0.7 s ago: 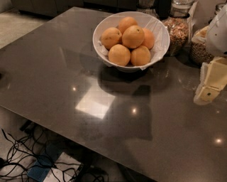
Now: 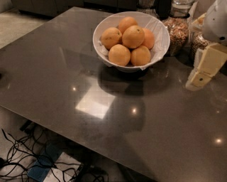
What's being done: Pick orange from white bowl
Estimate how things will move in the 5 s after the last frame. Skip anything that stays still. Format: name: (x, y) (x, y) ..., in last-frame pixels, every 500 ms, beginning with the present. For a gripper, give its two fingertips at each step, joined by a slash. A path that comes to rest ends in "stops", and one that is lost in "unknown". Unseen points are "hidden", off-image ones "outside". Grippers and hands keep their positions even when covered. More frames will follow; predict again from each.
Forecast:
robot gripper: (189, 88)/(191, 28) (181, 80)/(187, 22) (173, 72)/(184, 16) (162, 63)/(179, 11) (150, 56)/(172, 11) (144, 52)/(167, 12) (141, 51)/(164, 12) (139, 50)/(161, 12) (136, 48)/(156, 13) (134, 45)/(150, 15) (130, 45)/(145, 17)

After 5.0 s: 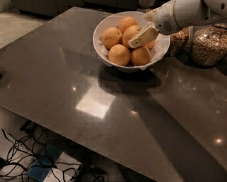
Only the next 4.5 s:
orange: (133, 37) (133, 37) (133, 37) (133, 37) (133, 37) (133, 36) (133, 36) (133, 36) (136, 31) (141, 27)
robot gripper: (130, 45)/(145, 17) (129, 46)/(142, 20) (128, 46)/(138, 24) (127, 46)/(135, 28) (126, 47)/(134, 29) (126, 46)/(134, 31) (125, 46)/(133, 31) (126, 45)/(134, 30) (129, 42)/(138, 24) (134, 39)/(143, 18)

